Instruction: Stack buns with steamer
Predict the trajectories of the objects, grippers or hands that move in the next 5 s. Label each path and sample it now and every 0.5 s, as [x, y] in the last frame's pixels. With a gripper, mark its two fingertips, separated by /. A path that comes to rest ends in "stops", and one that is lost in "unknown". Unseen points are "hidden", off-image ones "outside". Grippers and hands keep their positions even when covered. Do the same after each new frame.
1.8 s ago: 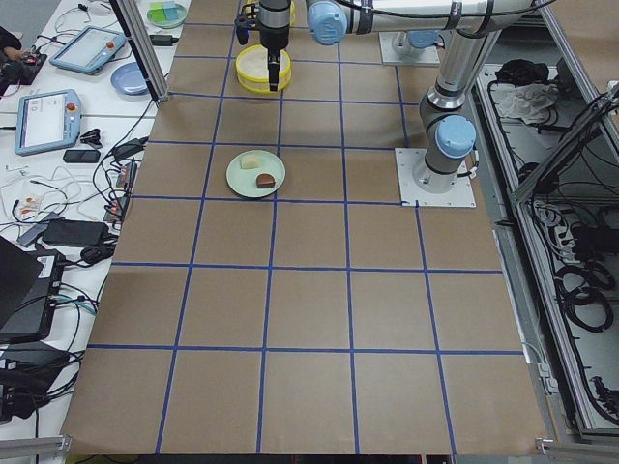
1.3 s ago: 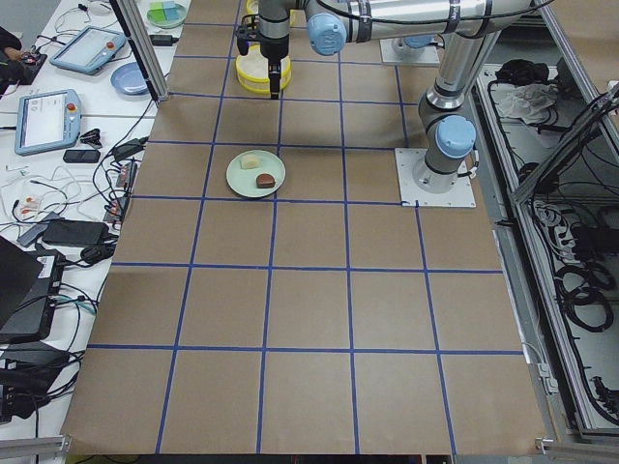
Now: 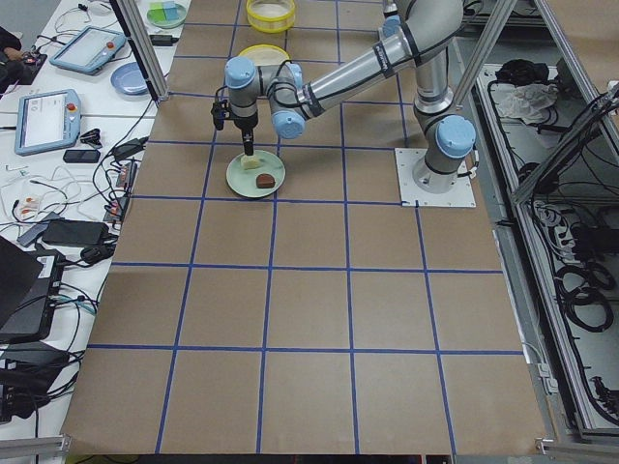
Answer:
pale yellow bun: [251, 161] [249, 160] [248, 159] [248, 150] [248, 107] [249, 84] hidden hidden hidden hidden hidden
robot's left gripper: [250, 155]/[248, 134] [250, 166]/[249, 146] [251, 168]/[250, 155] [245, 153]/[245, 151] [240, 104]/[239, 102] [250, 70]/[249, 68] [261, 68]/[261, 67] [267, 71]/[265, 63] [270, 74]/[261, 53] [268, 69]/[259, 47] [249, 86]/[243, 63]
robot's right gripper: outside [275, 3]/outside [275, 5]/[274, 0] [273, 1]/[273, 0] outside outside outside outside outside outside [269, 4]/[269, 3]

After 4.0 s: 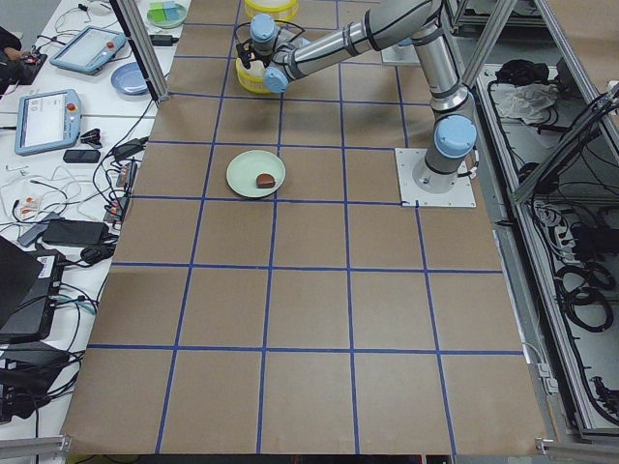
brown bun: [265, 181] [265, 181] [265, 181] [265, 181] [265, 181] [265, 181] [265, 180] [262, 177] [256, 146] [249, 113] hidden
yellow steamer tier: [271, 5] [268, 12] [265, 20] [263, 28] [261, 39] [258, 50] [260, 53] stops
robot's left gripper: [270, 74]/[261, 53] [269, 69]/[260, 48] [251, 84]/[244, 61] [241, 127]/[239, 105] [255, 172]/[255, 150] [261, 188]/[260, 166] [263, 188]/[262, 173] [260, 180]/[259, 177] [248, 162]/[247, 159] [243, 121]/[242, 119] [244, 75]/[243, 73]
robot's right gripper: outside outside [270, 3]/[270, 2] [265, 22]/[265, 21] [262, 37]/[262, 36] [262, 39]/[263, 38] [265, 41]/[265, 40] [267, 43]/[267, 41] [269, 43]/[269, 42] [267, 27]/[269, 18] outside

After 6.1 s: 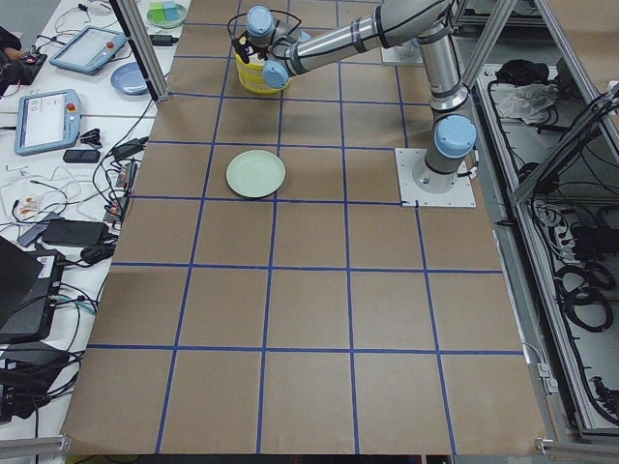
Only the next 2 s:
robot's left gripper: [264, 57]/[259, 49] [268, 60]/[256, 40] [263, 59]/[251, 37] [257, 83]/[249, 61] [262, 99]/[258, 77]

